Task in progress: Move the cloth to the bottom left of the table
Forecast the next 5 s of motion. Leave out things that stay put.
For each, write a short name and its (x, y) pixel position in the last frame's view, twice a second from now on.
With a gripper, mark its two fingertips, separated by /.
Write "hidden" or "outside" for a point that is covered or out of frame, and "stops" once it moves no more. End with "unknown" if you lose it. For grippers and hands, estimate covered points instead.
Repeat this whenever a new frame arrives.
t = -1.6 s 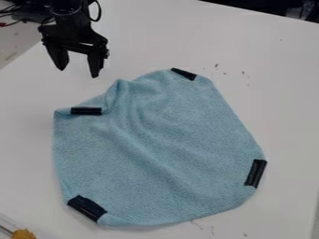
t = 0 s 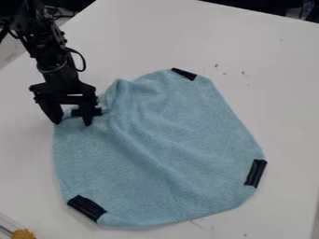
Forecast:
light blue cloth with taped corners: (155, 153) (153, 151) (153, 151) (152, 150) (148, 147) (144, 144) (127, 140) (107, 135) (87, 131) (81, 142) (85, 143)
black robot gripper: (57, 124)/(88, 126) (58, 117)/(88, 120) (63, 100)/(97, 106) (82, 101)/(112, 107) (89, 105)/(108, 109) (95, 108)/(104, 110) (79, 110)/(86, 111) (58, 112)/(65, 112) (36, 113)/(44, 113) (29, 126)/(40, 123) (34, 118)/(49, 113)

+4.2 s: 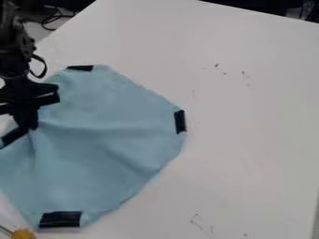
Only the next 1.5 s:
black robot gripper: (26, 130)/(34, 129) (31, 123)/(44, 119) (25, 99)/(50, 95) (15, 78)/(52, 78)

